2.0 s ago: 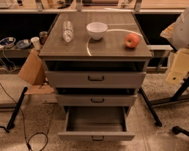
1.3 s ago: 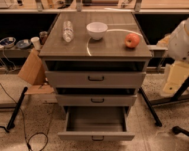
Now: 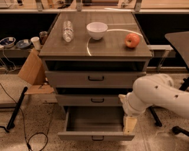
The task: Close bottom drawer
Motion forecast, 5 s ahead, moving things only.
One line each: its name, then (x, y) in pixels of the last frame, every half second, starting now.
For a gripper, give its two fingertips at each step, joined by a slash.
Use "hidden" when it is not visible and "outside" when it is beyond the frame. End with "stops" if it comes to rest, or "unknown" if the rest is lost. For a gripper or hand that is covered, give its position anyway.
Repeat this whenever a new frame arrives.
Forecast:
robot gripper with yellow fingers: (119, 96)/(126, 134) (114, 109)/(120, 146) (112, 114)/(118, 150) (108, 116)/(114, 150) (100, 120)/(107, 150) (93, 127)/(104, 150) (91, 131)/(102, 150) (89, 131)/(101, 150) (84, 131)/(96, 150) (74, 132)/(89, 150) (68, 134)/(86, 150)

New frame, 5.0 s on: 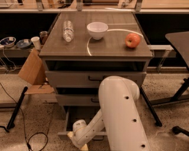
grey drawer with black handle: (97, 123) (97, 123) (97, 123) (97, 123) (97, 123) (97, 123) (97, 123) (97, 120) (97, 118) (97, 116) (97, 114)
robot gripper with yellow fingers: (68, 134)/(86, 150) (67, 137)/(84, 150) (70, 141)/(81, 149) (72, 143)/(79, 148) (69, 143)/(74, 147) (68, 142)/(73, 146) (69, 140)/(73, 144) (69, 136)/(73, 139) (69, 132)/(73, 135) (69, 128)/(74, 132) (69, 126)/(74, 129)

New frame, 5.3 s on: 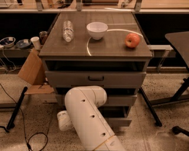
grey drawer with black handle: (97, 113) (97, 112) (97, 111) (97, 110) stops
robot gripper with yellow fingers: (69, 124)/(74, 127) (73, 122)/(77, 125) (74, 121)/(78, 123) (75, 119)/(79, 122) (75, 119)/(79, 121) (76, 118)/(80, 121) (77, 118)/(81, 121) (76, 118)/(80, 121) (75, 118)/(79, 120) (74, 118)/(78, 120) (74, 117)/(78, 120)

